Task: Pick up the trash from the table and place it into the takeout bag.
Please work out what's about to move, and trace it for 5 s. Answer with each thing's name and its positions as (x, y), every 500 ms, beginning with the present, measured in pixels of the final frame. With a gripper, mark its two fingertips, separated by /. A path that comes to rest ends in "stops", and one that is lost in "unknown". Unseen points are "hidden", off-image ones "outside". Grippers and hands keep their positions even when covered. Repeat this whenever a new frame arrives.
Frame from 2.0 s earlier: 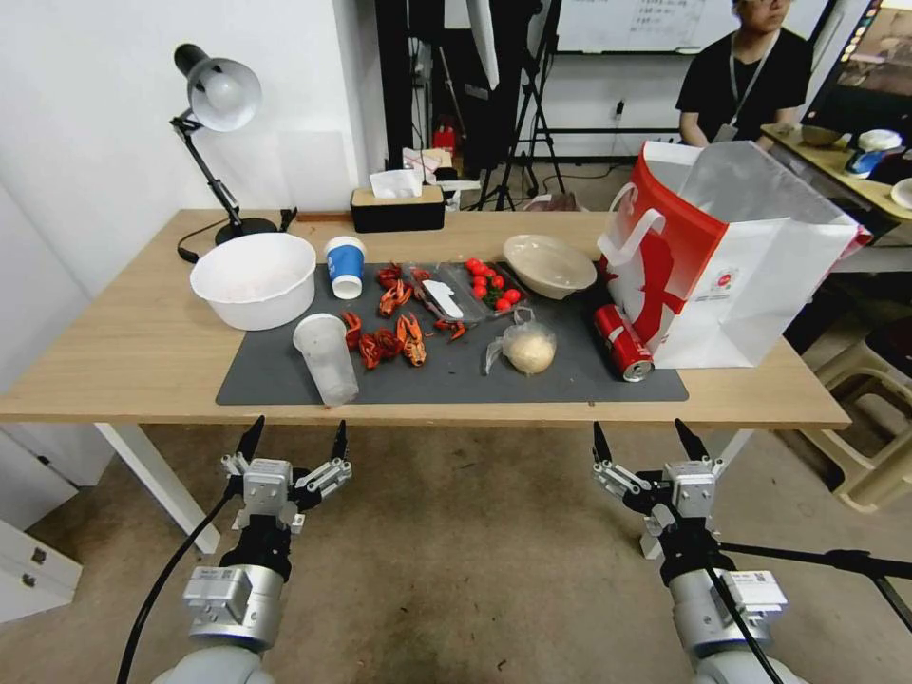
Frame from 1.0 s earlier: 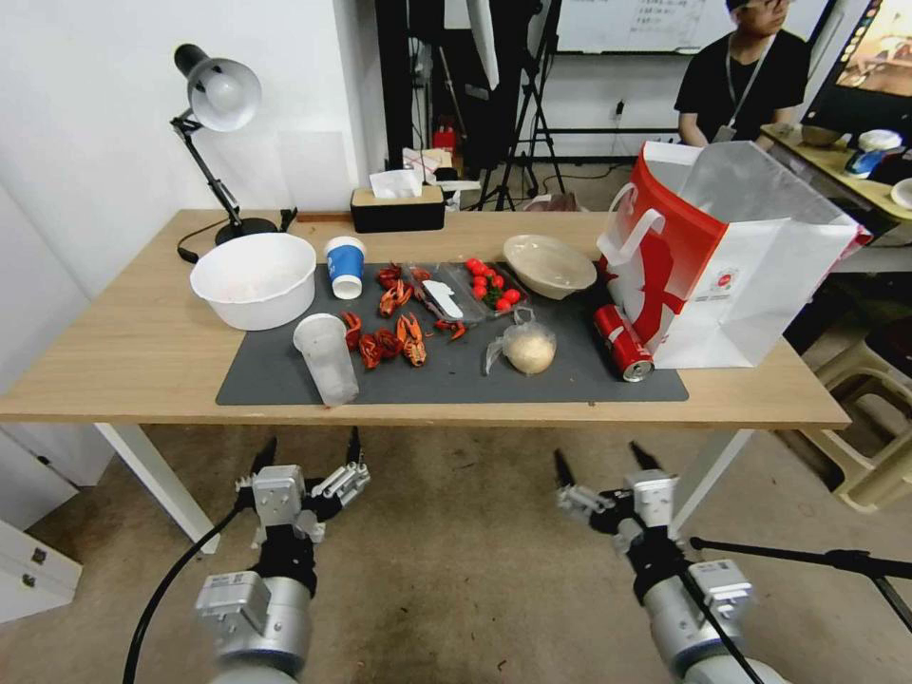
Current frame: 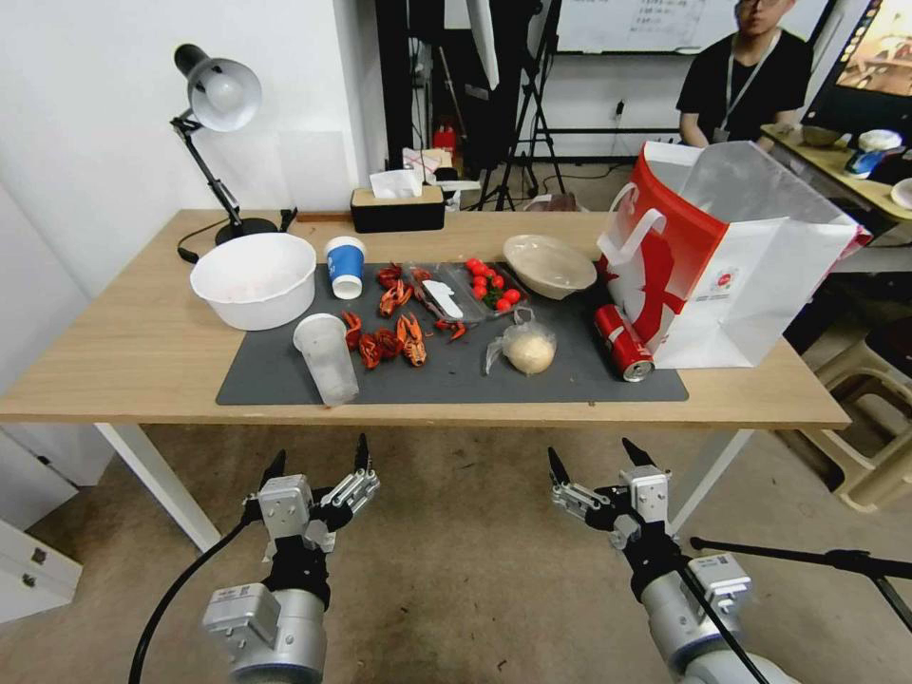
red soda can: (623, 342) (623, 342) (623, 342) (623, 342) (623, 342) (622, 342) (621, 341) (619, 339) (616, 334) (612, 302) (668, 182)
robot's right gripper: (622, 441)/(551, 451) (638, 403)/(565, 415) (666, 364)/(595, 374) (661, 352)/(596, 357) (671, 358)/(608, 355) (653, 365)/(595, 359) (642, 359)/(587, 354) (636, 354)/(590, 348) (630, 355)/(600, 351) (627, 331)/(595, 333) (669, 217)/(632, 218)

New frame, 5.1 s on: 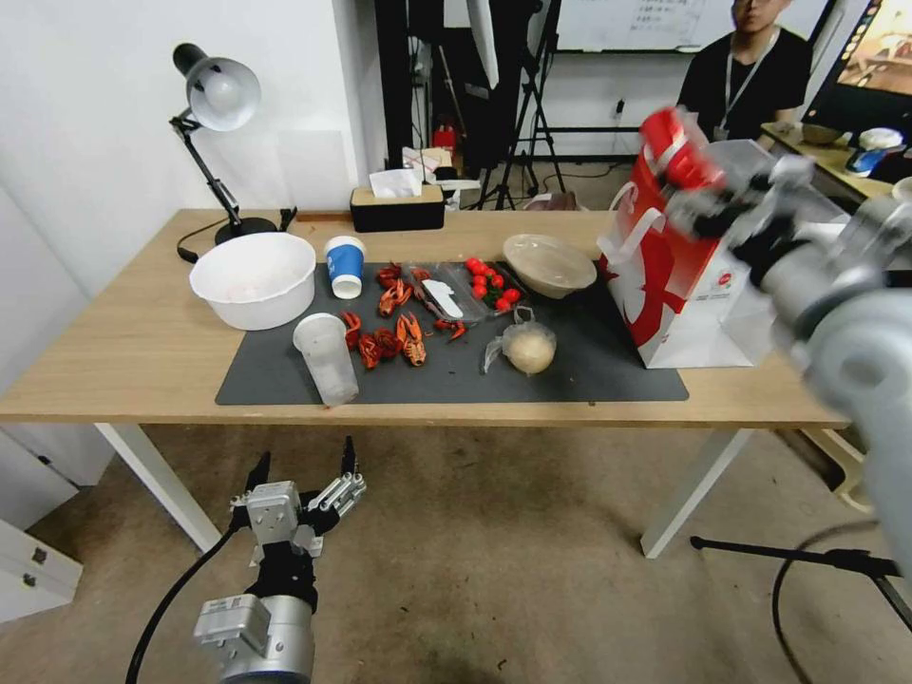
red soda can: (683, 154) (707, 160) (727, 165) hidden hidden hidden hidden hidden hidden hidden hidden
robot's right gripper: (694, 187)/(656, 186) (758, 161)/(720, 152) (744, 189)/(709, 179) (770, 182)/(704, 168) (733, 160)/(663, 157) (697, 239)/(623, 250) (691, 270)/(617, 282) (687, 363)/(617, 368) (661, 420)/(595, 427) (637, 383)/(571, 391) (584, 344)/(523, 351)

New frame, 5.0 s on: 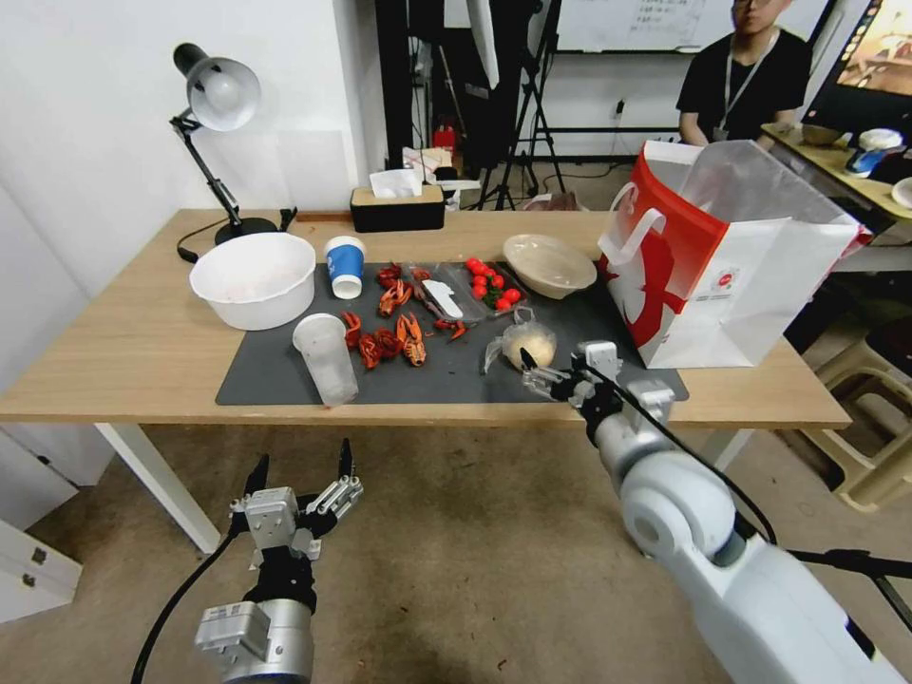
bun in clear plastic bag: (526, 346) (525, 345) (525, 343) (524, 342) (531, 340) (575, 274) (651, 178) (741, 144) (733, 178) (724, 190) hidden
robot's left gripper: (271, 457)/(347, 442) (268, 458)/(344, 442) (264, 460)/(341, 444) (265, 461)/(342, 444) (261, 462)/(339, 445) (261, 461)/(339, 444) (259, 459)/(337, 442) (258, 459)/(337, 441) (261, 459)/(340, 442) (254, 459)/(333, 440) (250, 458)/(329, 437)
robot's right gripper: (584, 344)/(523, 351) (573, 344)/(513, 351) (566, 335)/(510, 343) (556, 341)/(509, 347) (542, 348)/(524, 350) (553, 326)/(549, 326) (657, 161)/(652, 162) (748, 134)/(742, 135) (756, 161)/(747, 161) (765, 184)/(713, 180) (779, 182)/(704, 177)

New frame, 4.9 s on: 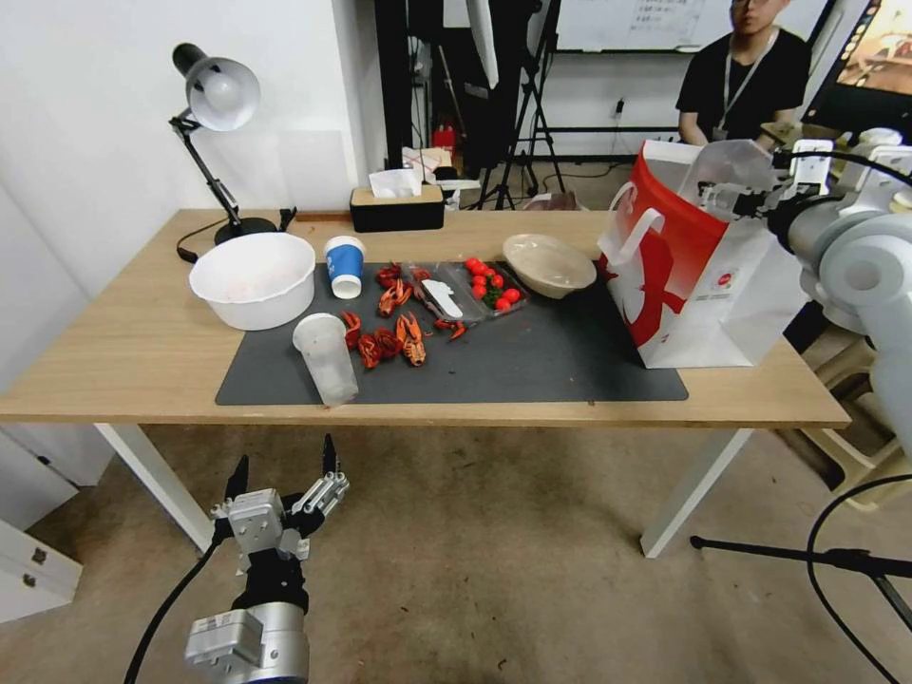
robot's left gripper: (250, 458)/(329, 438) (248, 454)/(327, 433) (253, 454)/(331, 435) (256, 455)/(333, 435) (261, 458)/(337, 439) (267, 462)/(342, 444) (268, 463)/(343, 444) (269, 463)/(344, 444) (269, 463)/(343, 444) (260, 467)/(336, 448) (258, 467)/(334, 447)
robot's right gripper: (780, 184)/(706, 180) (763, 149)/(685, 147) (715, 174)/(639, 190) (682, 270)/(613, 284) (675, 356)/(610, 364) (663, 418)/(600, 423) (658, 424)/(593, 430) (640, 378)/(580, 376) (591, 334)/(554, 304) (558, 318)/(536, 276) (568, 296)/(554, 250)

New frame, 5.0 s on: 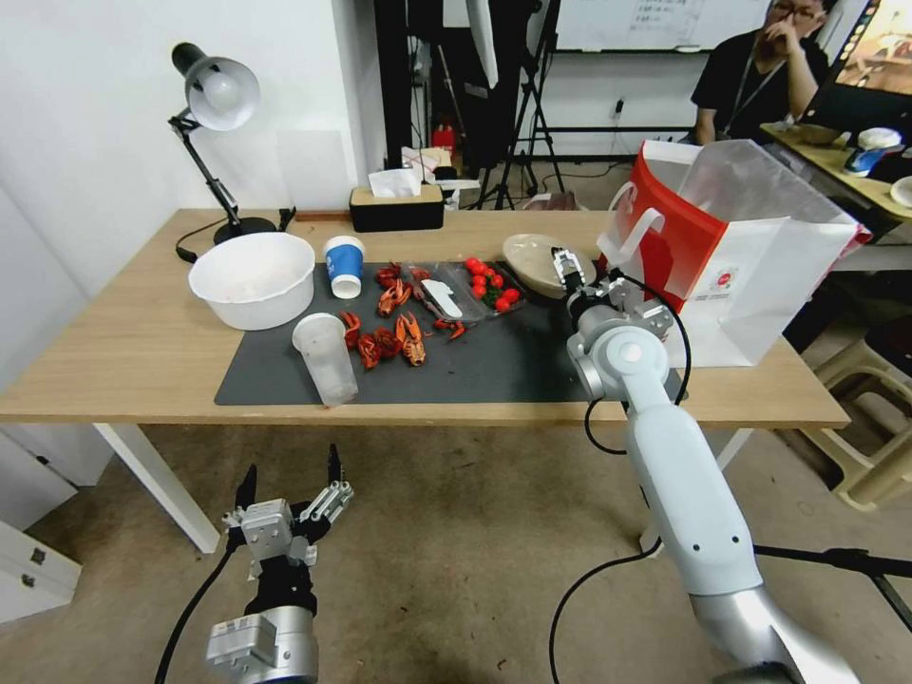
beige paper bowl: (549, 266) (549, 266) (546, 265) (543, 264) (578, 210) (613, 156) (648, 103) (724, 100) (751, 123) hidden hidden
robot's right gripper: (568, 296)/(554, 250) (562, 297)/(547, 251) (560, 298)/(549, 262) (557, 287)/(554, 277) (565, 257)/(565, 257) (565, 243)/(565, 243) (613, 168)/(613, 168) (753, 129)/(753, 129) (778, 145)/(747, 141) (788, 162)/(710, 151) (743, 154)/(657, 151)

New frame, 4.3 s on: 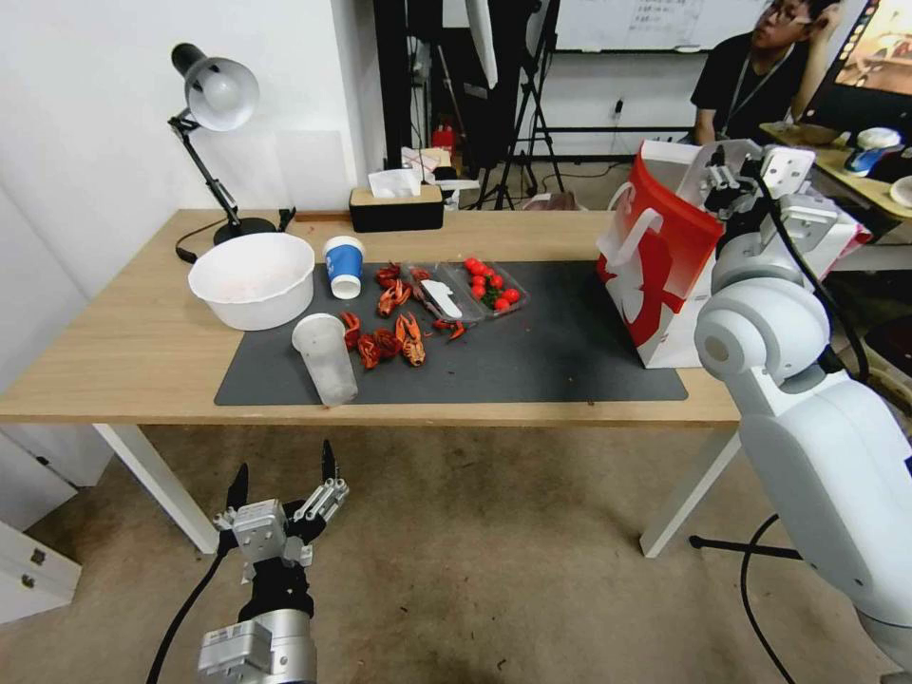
robot's left gripper: (249, 466)/(327, 443) (249, 463)/(327, 440) (251, 462)/(329, 440) (254, 461)/(331, 439) (256, 458)/(333, 438) (259, 457)/(335, 438) (258, 442)/(331, 422) (248, 421)/(318, 398) (265, 368)/(331, 355) (289, 365)/(350, 353) (297, 375)/(356, 362)
robot's right gripper: (785, 155)/(723, 146) (770, 159)/(682, 151) (688, 173)/(607, 182) (660, 253)/(588, 267) (656, 334)/(585, 344) (667, 401)/(596, 403) (654, 433)/(586, 436) (652, 431)/(584, 434) (646, 427)/(576, 435) (648, 426)/(578, 433) (656, 423)/(586, 429)

